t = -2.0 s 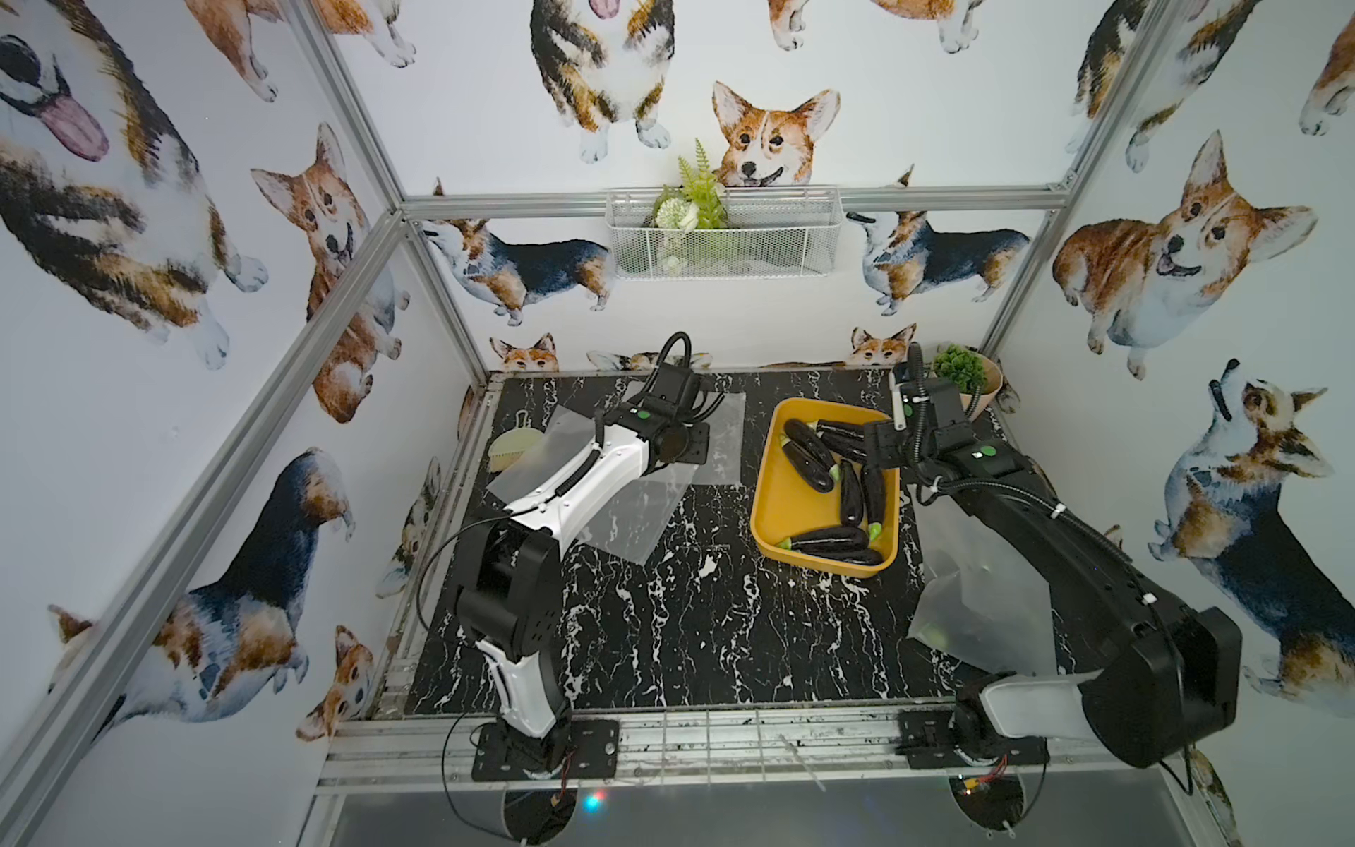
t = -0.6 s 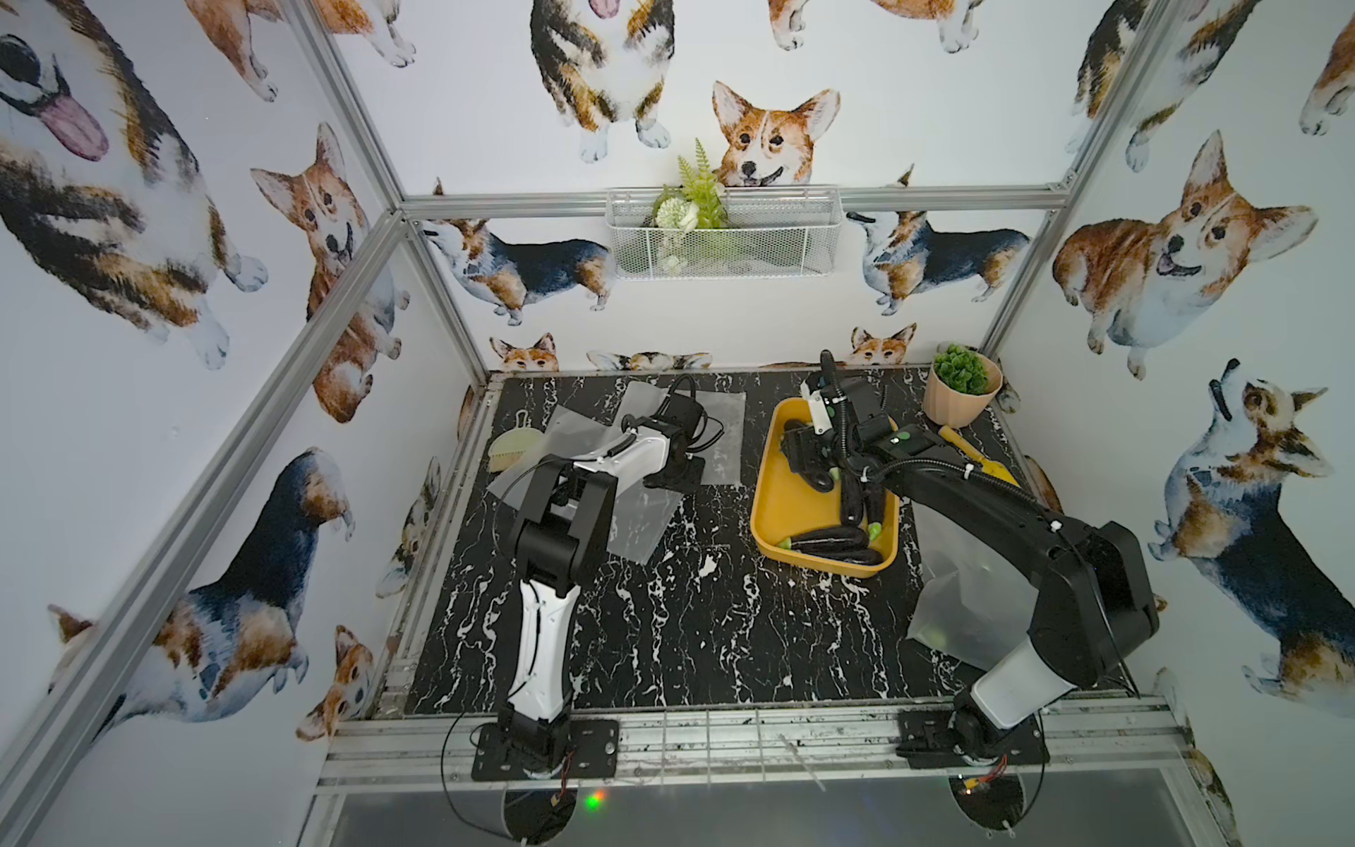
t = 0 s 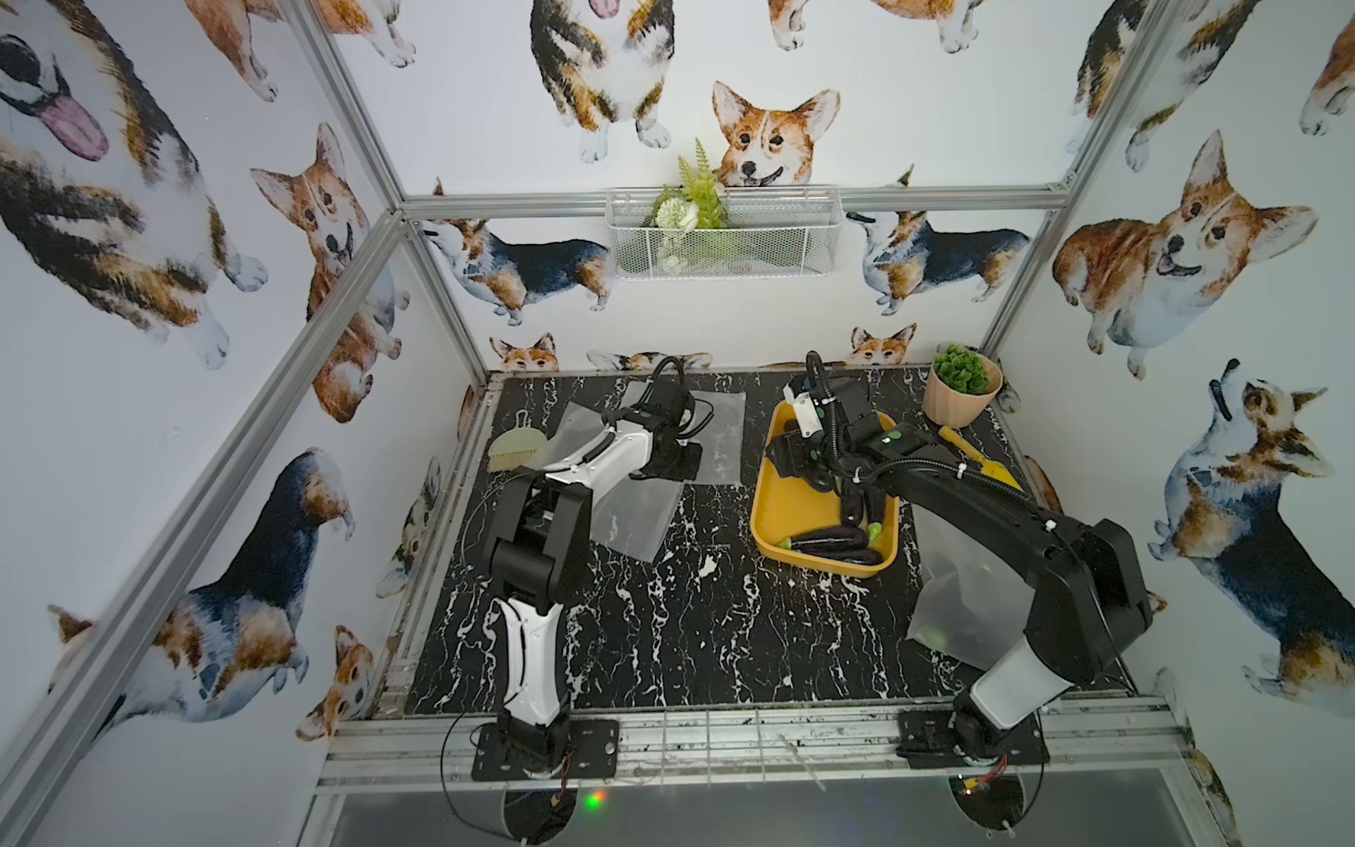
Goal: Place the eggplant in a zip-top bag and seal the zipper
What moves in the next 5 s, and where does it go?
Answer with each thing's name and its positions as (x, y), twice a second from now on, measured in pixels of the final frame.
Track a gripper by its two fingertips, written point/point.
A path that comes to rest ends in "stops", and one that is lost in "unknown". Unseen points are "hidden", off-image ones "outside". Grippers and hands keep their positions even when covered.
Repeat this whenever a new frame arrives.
translucent zip-top bag: (603, 483) (618, 485) (623, 482) (628, 480) (634, 477) (637, 476) (641, 470) (620, 489) (616, 512) (640, 512) (641, 510)
robot's left gripper: (686, 471)/(686, 471) (686, 456)/(686, 456) (688, 451)/(688, 451) (688, 448)/(688, 448) (675, 460)/(691, 458) (674, 476)/(684, 476) (673, 475)/(673, 475) (630, 464)/(630, 464) (669, 499)/(669, 499) (693, 502)/(693, 502) (699, 501)/(700, 501)
robot's right gripper: (768, 453)/(804, 443) (697, 494)/(720, 487) (682, 482)/(698, 480) (680, 484)/(689, 484) (684, 479)/(684, 479) (684, 480)/(684, 480) (686, 475)/(686, 475) (655, 455)/(655, 455) (698, 499)/(699, 499) (746, 478)/(767, 479) (811, 471)/(839, 468)

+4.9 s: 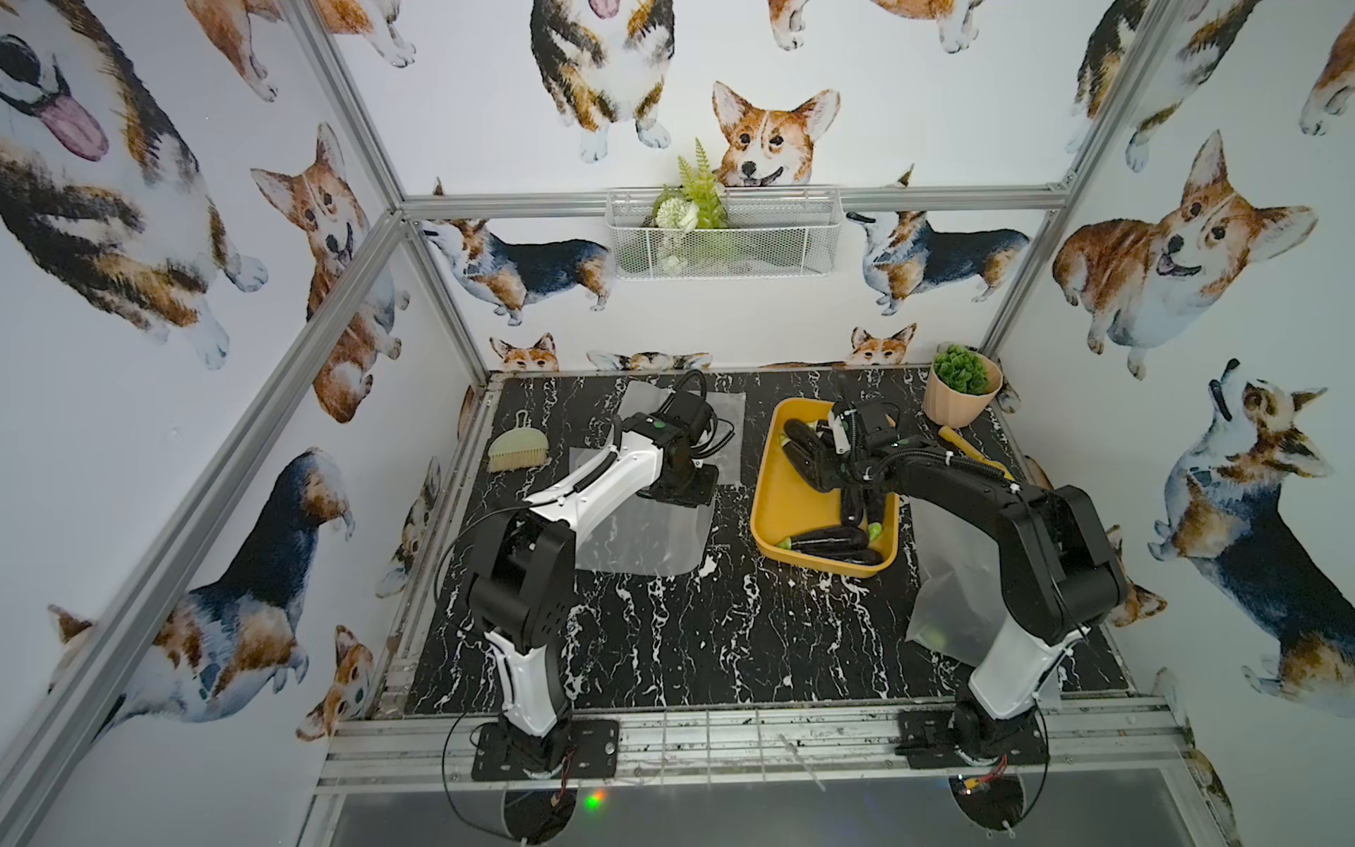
translucent zip-top bag: (641, 510) (639, 511) (636, 513) (639, 516) (645, 517) (654, 520) (673, 528) (669, 548) (658, 541) stops
dark eggplant: (807, 464) (801, 469) (770, 494) (744, 519) (733, 531) (746, 540) (743, 534) (719, 528) hidden hidden hidden
robot's left gripper: (700, 501)/(700, 501) (701, 502)/(701, 502) (696, 507)/(697, 507) (707, 508)/(707, 508) (704, 507)/(705, 507) (708, 510)/(708, 510) (724, 522)/(725, 522) (719, 524)/(720, 524) (705, 521)/(705, 521) stops
robot's right gripper: (814, 472)/(841, 470) (802, 478)/(823, 474) (786, 479)/(801, 474) (749, 556)/(762, 555) (733, 558)/(747, 558) (754, 565)/(769, 565) (743, 555)/(757, 558) (720, 542)/(736, 546) (735, 505)/(763, 512) (802, 459)/(833, 461) (809, 459)/(821, 458)

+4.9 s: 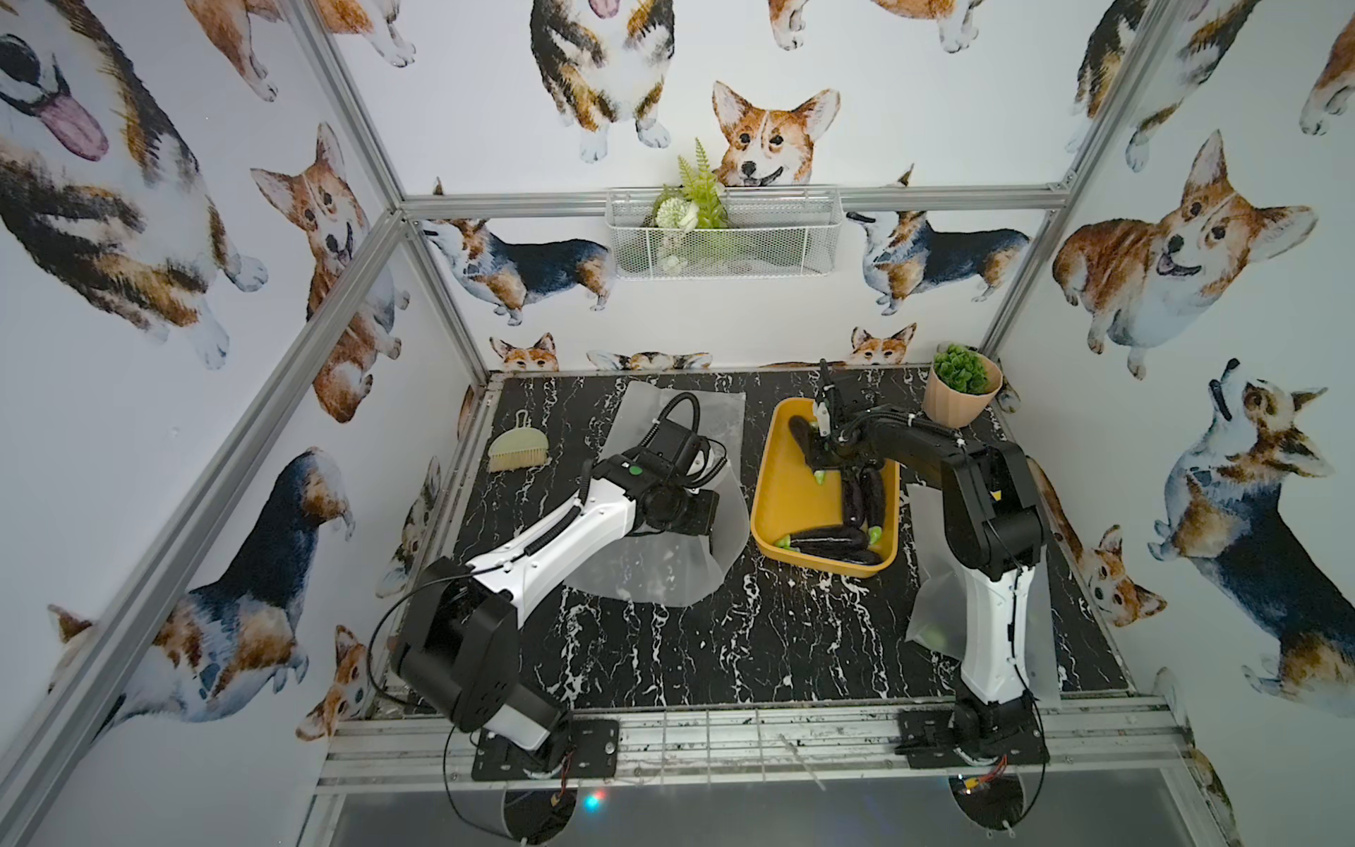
dark eggplant: (809, 445) (773, 517) (746, 549) (734, 531) (727, 543) (723, 543) (720, 541) stops
dark eggplant: (849, 495) hidden hidden hidden (849, 495) (847, 495) (802, 527) (745, 565) (734, 557) (723, 549) (714, 541)
robot's left gripper: (708, 521)/(708, 521) (705, 523)/(705, 523) (721, 534)/(721, 534) (713, 533)/(713, 533) (720, 541)/(720, 541) (717, 536)/(717, 536) (711, 536)/(711, 536) (714, 535)/(714, 535) (730, 550)/(730, 550) (705, 534)/(705, 534) (704, 533)/(704, 533)
robot's right gripper: (808, 461)/(821, 461) (768, 514)/(780, 512) (745, 554)/(757, 556) (713, 546)/(742, 553) (804, 495)/(833, 503) (839, 506)/(862, 509) (780, 498)/(796, 497) (746, 591)/(762, 592) (725, 551)/(746, 557) (768, 500)/(796, 510) (835, 545)/(870, 532)

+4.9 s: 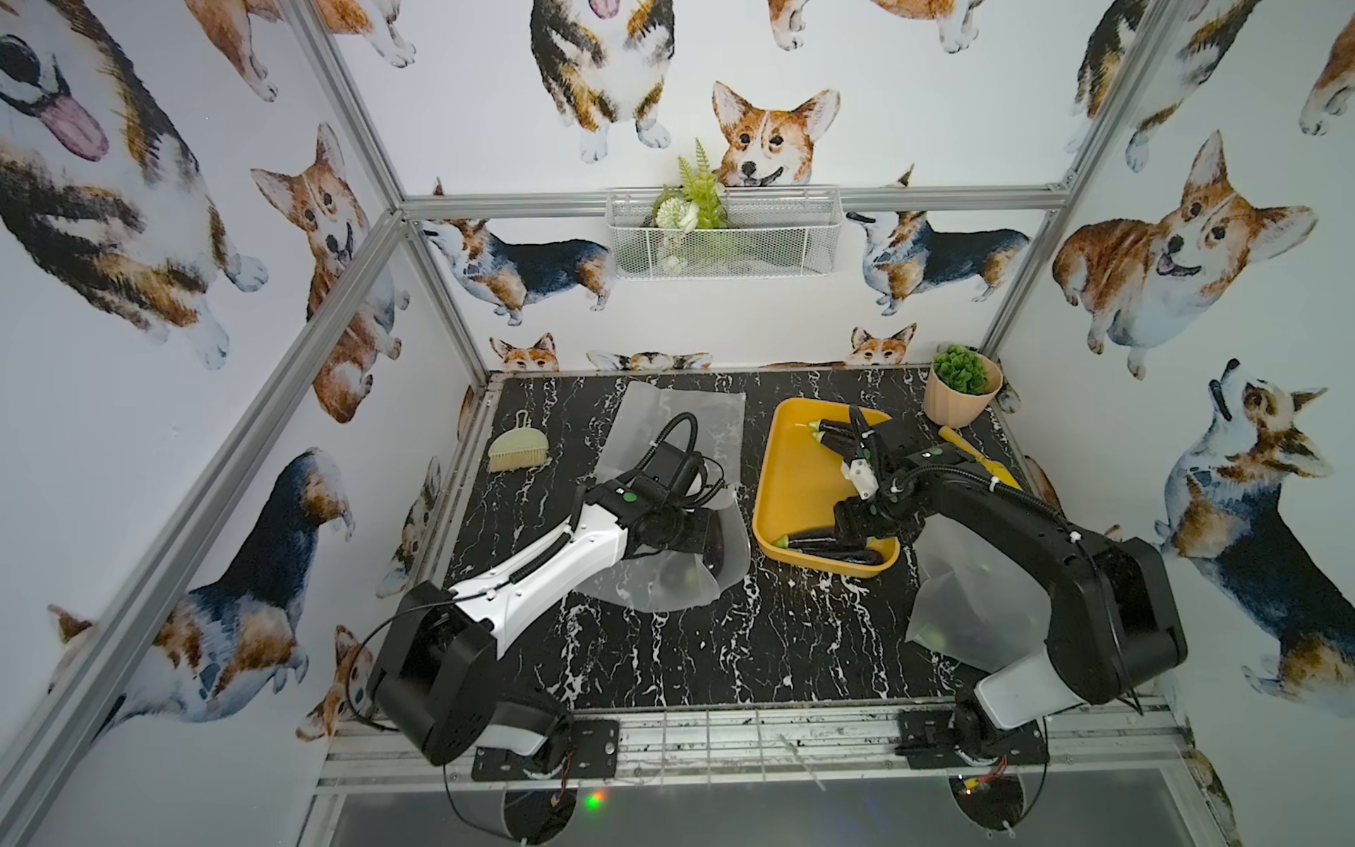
dark eggplant: (821, 538) (817, 499) (817, 474) (819, 458) (822, 458) (824, 459) (824, 459) hidden hidden (824, 459) hidden
dark eggplant: (838, 553) (841, 547) (845, 544) (848, 544) (846, 530) (810, 534) (735, 563) (713, 554) (701, 546) (694, 534) (696, 520)
robot's right gripper: (836, 537)/(872, 531) (836, 559)/(860, 530) (822, 537)/(843, 510) (840, 557)/(867, 537) (845, 570)/(861, 561) (803, 530)/(818, 521) (740, 598)/(753, 594) (713, 572)/(730, 574) (710, 533)/(740, 537) (718, 548)/(735, 547) (713, 493)/(714, 493)

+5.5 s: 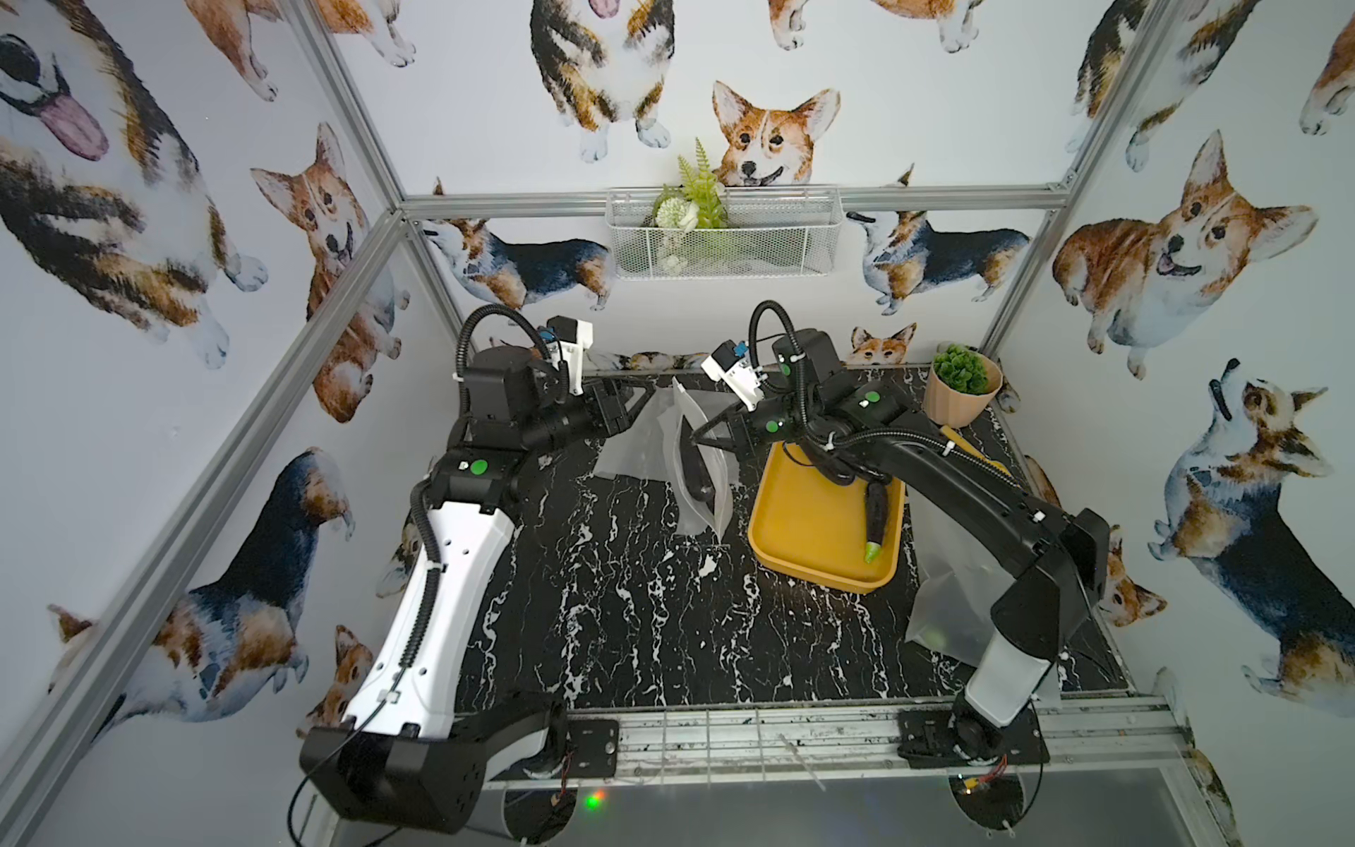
translucent zip-top bag: (701, 462) (711, 508) (718, 504) (716, 523) (714, 519) (716, 527) (717, 528) (721, 530) (726, 531) stops
dark eggplant: hidden (690, 515) (705, 517) (697, 525) (689, 537) (690, 544) (691, 544) (697, 546) (703, 546) stops
dark eggplant: (697, 476) (707, 536) (728, 529) (720, 544) (710, 546) (711, 553) (712, 553) (717, 554) (722, 555) stops
dark eggplant: (699, 481) (720, 544) (737, 536) (733, 551) (726, 552) (726, 559) (727, 559) (732, 559) (736, 559) stops
dark eggplant: (694, 462) (724, 523) (739, 531) (741, 531) (733, 535) (733, 542) (733, 542) (738, 543) (743, 544) stops
robot's left gripper: (635, 390)/(654, 388) (636, 390)/(660, 414) (678, 417)/(691, 445) (688, 436)/(690, 441) (691, 440)/(692, 440) (702, 451)/(702, 452) (703, 453)/(703, 453) (706, 456)/(706, 457) stops
robot's right gripper: (696, 436)/(696, 436) (716, 465)/(716, 465) (718, 482)/(718, 481) (720, 480)/(720, 479) (740, 467)/(747, 453) (713, 450)/(719, 434) (706, 462)/(708, 446) (704, 459)/(704, 453) (717, 464)/(716, 458) stops

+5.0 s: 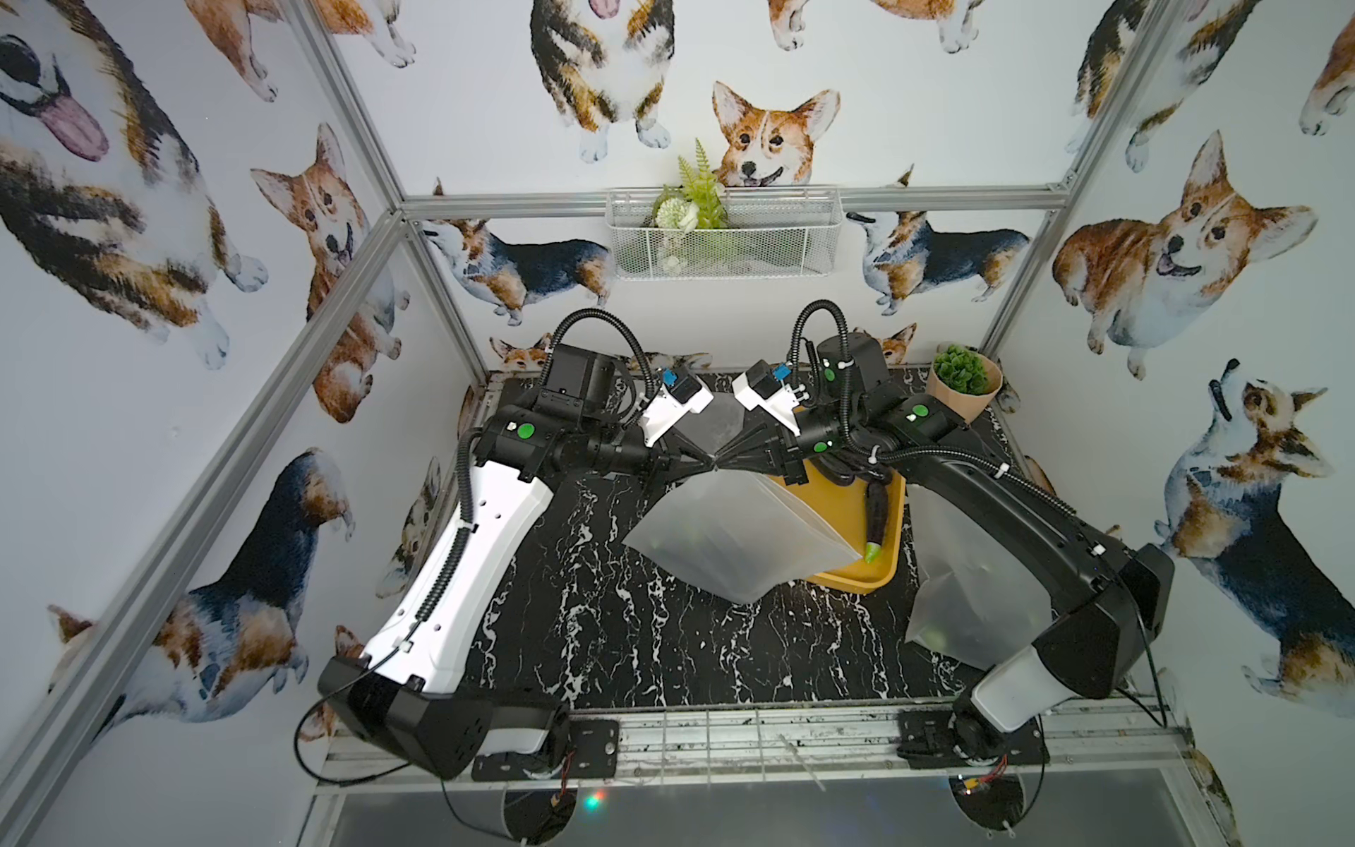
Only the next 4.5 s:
translucent zip-top bag: (737, 531) (735, 526) (711, 505) (691, 492) (688, 490) (632, 489) (552, 494) (538, 484) stops
dark eggplant: (711, 546) (708, 545) (690, 528) (675, 515) (668, 518) (623, 530) (560, 528) hidden (525, 521) (525, 521)
dark eggplant: (730, 555) (728, 551) (709, 535) (694, 524) (687, 526) (638, 534) (573, 525) (551, 516) (540, 516) (538, 517)
dark eggplant: (745, 559) (743, 556) (724, 540) (709, 528) (703, 527) (655, 527) (590, 515) (568, 507) (555, 506) (553, 506)
dark eggplant: (752, 544) (749, 540) (728, 523) (711, 511) (707, 510) (655, 509) (584, 499) (565, 492) (553, 491) (550, 491)
robot's left gripper: (713, 463)/(713, 463) (708, 460)/(708, 460) (669, 427)/(669, 427) (648, 419)/(648, 419) (657, 422)/(657, 422) (571, 401)/(571, 401) (468, 422)/(468, 422) (501, 382)/(524, 382) (714, 439)/(737, 443) (733, 458)/(741, 459)
robot's right gripper: (716, 464)/(716, 460) (719, 462)/(719, 461) (759, 483)/(759, 481) (794, 493)/(795, 492) (798, 417)/(819, 406) (816, 415)/(842, 409) (790, 429)/(817, 421) (773, 451)/(799, 444) (807, 442)/(835, 440) (807, 454)/(834, 452)

